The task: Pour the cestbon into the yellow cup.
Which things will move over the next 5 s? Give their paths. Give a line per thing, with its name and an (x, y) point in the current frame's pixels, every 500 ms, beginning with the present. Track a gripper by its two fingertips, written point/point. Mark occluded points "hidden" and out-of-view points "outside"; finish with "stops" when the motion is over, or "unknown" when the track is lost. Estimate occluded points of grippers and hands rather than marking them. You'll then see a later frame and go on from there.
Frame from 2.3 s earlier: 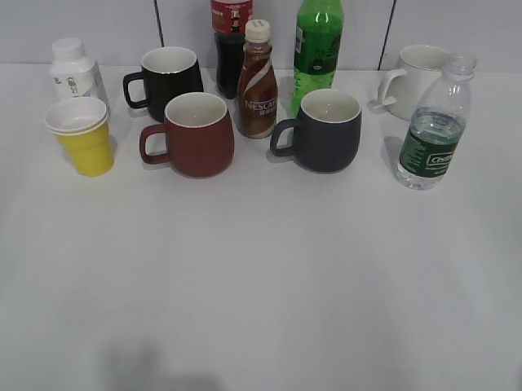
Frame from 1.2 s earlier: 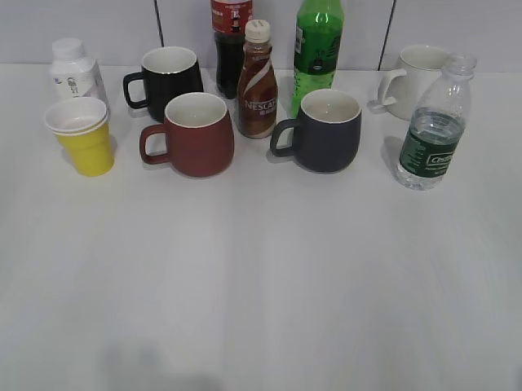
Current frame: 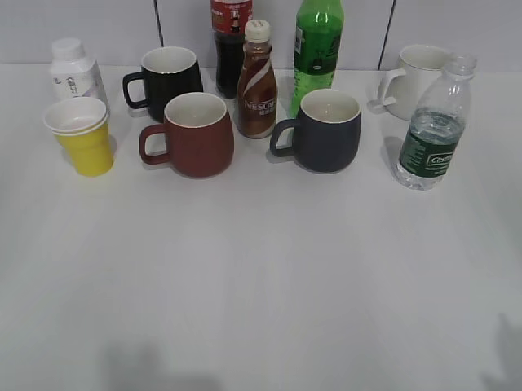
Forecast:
yellow paper cup: (82, 136) (82, 136) (82, 136) (82, 136) (82, 136) (82, 136) (86, 132) (74, 135) (83, 158) (116, 190) (155, 179)
robot's left gripper: outside outside outside (5, 156)/(52, 161) (41, 160)/(88, 167) (65, 143)/(110, 149) (81, 131)/(120, 136) (86, 135)/(112, 139) (89, 165)/(114, 175) (131, 194)/(151, 209) (177, 171)/(196, 190)
robot's right gripper: outside outside outside (504, 94)/outside (499, 96)/outside (498, 95)/outside (498, 95)/outside (498, 95)/outside (478, 116)/outside (420, 150)/(468, 145) (412, 151)/(460, 148)

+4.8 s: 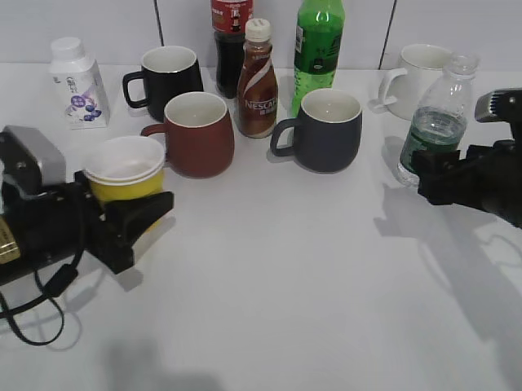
yellow paper cup: (129, 186) (195, 168) (207, 168) (208, 170) (219, 168) (285, 187) (298, 188) (296, 180) (296, 176) (298, 173) (299, 171)
clear Cestbon water bottle with green label: (436, 125) (431, 123) (431, 121) (432, 121) (434, 126) (409, 94) (385, 82) (380, 77) (377, 79) (374, 82) (373, 84)
robot's left gripper: (146, 184)/(165, 200) (215, 166)/(233, 188) (225, 167)/(243, 189) (225, 171)/(243, 193) (235, 170)/(252, 189) (295, 192)/(312, 216) (308, 193)/(326, 219) (302, 184)/(322, 207) (304, 172)/(325, 194) (304, 171)/(324, 193) (308, 176)/(327, 200)
robot's right gripper: (420, 159)/(467, 155) (398, 172)/(444, 167) (394, 142)/(439, 138) (394, 131)/(432, 130) (401, 138)/(437, 132) (368, 114)/(402, 88) (348, 91)/(375, 53) (347, 89)/(368, 47) (348, 85)/(366, 42) (347, 88)/(361, 44) (347, 92)/(357, 49)

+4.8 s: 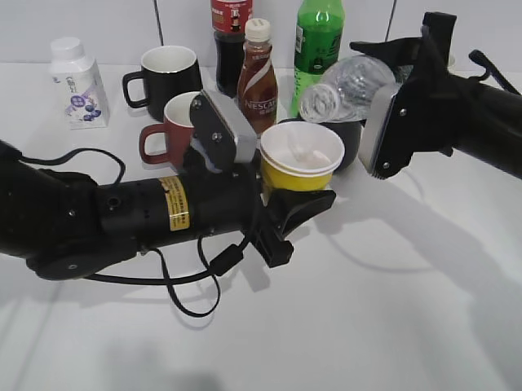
yellow paper cup: (299, 171) (299, 172) (299, 172) (299, 173) (300, 179) (300, 184) (300, 187) (300, 183) (288, 158) (223, 134) (142, 113)
clear Cestbon water bottle with green label: (373, 84) (372, 84) (372, 84) (372, 84) (372, 83) (373, 83) (373, 81) (374, 78) (371, 61) (392, 60) (422, 65)
robot's left gripper: (308, 175)/(327, 199) (308, 177)/(327, 200) (308, 177)/(327, 201) (308, 177)/(327, 201) (308, 178)/(327, 201) (310, 185)/(328, 210) (306, 191)/(324, 216) (306, 191)/(324, 216) (300, 158)/(321, 179) (247, 113)/(269, 130) (152, 104)/(174, 117)
robot's right gripper: (347, 92)/(357, 49) (354, 89)/(362, 46) (355, 88)/(362, 46) (356, 88)/(361, 46) (356, 88)/(361, 46) (359, 86)/(363, 45) (359, 82)/(363, 41) (360, 80)/(365, 38) (351, 76)/(369, 32) (366, 16)/outside (402, 37)/(441, 28)

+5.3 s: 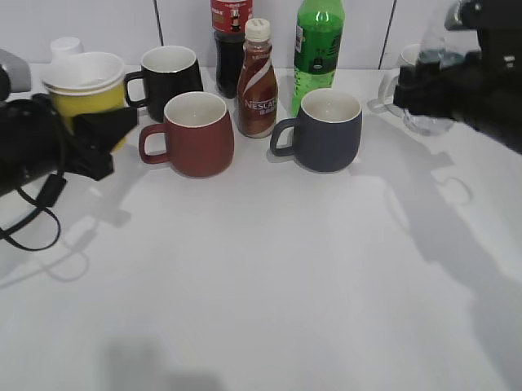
yellow paper cup: (90, 100) (65, 115) (81, 135) stops
clear Cestbon water bottle with green label: (440, 68) (473, 84) (467, 96) (455, 102) (443, 107) (438, 111) stops
robot's left gripper: (108, 104)/(132, 115) (77, 121)/(102, 128) (87, 138)/(110, 143) (88, 138)/(118, 144) (80, 144)/(118, 152) (68, 153)/(108, 161) (41, 163)/(85, 171) (41, 162)/(83, 166) outside/(42, 138) outside outside
robot's right gripper: (409, 75)/(447, 73) (439, 101)/(477, 102) (434, 110)/(472, 107) (426, 105)/(464, 101) (414, 107)/(450, 101) (407, 123)/(442, 119) (405, 134)/(448, 130) (413, 172)/(457, 169) (424, 188)/(471, 186) (447, 233)/(497, 228) outside

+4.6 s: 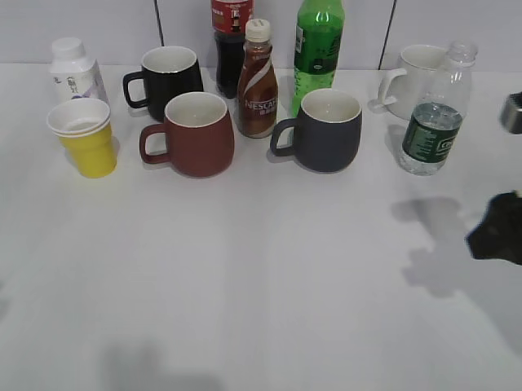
robot's right gripper: (475, 243)/outside outside outside stops

